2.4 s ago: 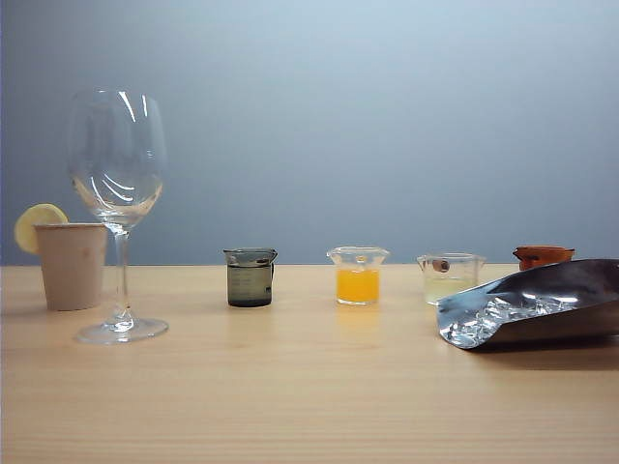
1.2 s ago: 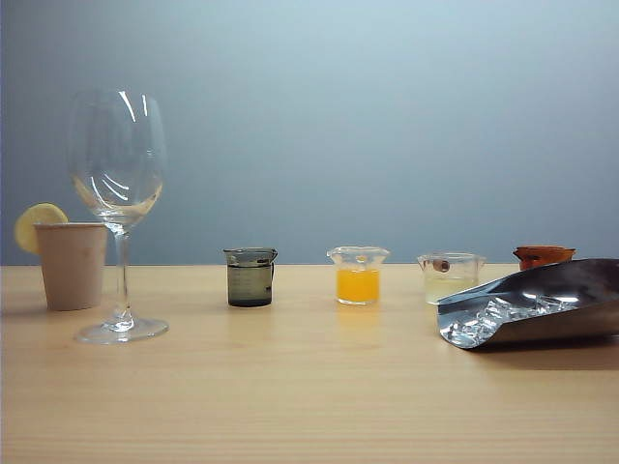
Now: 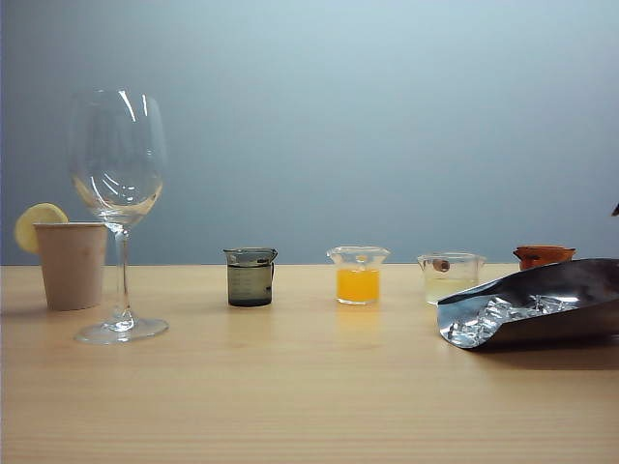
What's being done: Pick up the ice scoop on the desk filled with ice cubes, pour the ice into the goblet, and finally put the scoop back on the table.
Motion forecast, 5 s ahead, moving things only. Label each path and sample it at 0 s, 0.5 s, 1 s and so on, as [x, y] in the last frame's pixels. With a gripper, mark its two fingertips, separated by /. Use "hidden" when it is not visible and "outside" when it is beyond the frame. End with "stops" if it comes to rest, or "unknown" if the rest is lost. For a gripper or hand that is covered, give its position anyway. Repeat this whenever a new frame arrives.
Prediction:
metal ice scoop: [544, 304] [544, 304] [551, 305] [545, 277] [497, 233] [418, 145] [333, 76] [266, 75] [240, 89] [242, 82] [226, 76]
clear ice cubes: [503, 317] [503, 317] [509, 319] [497, 278] hidden hidden hidden hidden hidden hidden hidden
robot's right gripper: [616, 206]/outside [617, 242]/outside outside outside [567, 234]/[571, 247] [465, 166]/[468, 177] [388, 97]/[391, 107] [300, 89]/[302, 99] [303, 100]/[307, 110] [307, 86]/[311, 95] [293, 75]/[298, 85]

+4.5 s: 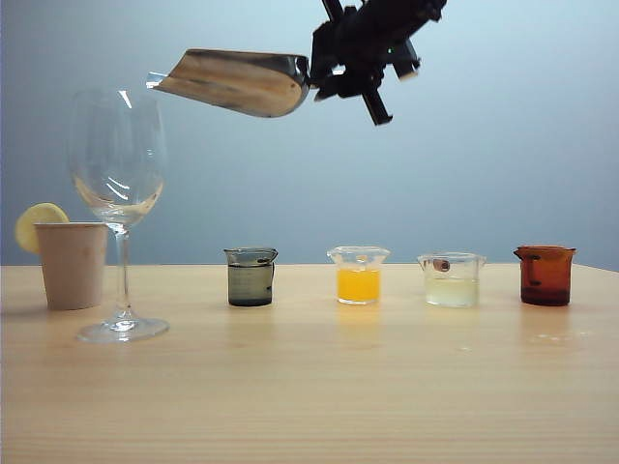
metal ice scoop: [242, 82] [226, 76] [224, 74] [226, 77] [226, 72] [237, 63] [298, 47] [437, 45] [572, 101] hidden hidden
clear ice cubes: hidden hidden [160, 77] [130, 153] [114, 179] stops
robot's right gripper: [307, 87]/[311, 96] [294, 76]/[298, 85] [291, 67]/[295, 76] [290, 65]/[295, 75] [287, 57]/[292, 67] [290, 59]/[295, 68] [350, 54]/[354, 63] [492, 34]/[498, 43] outside outside outside

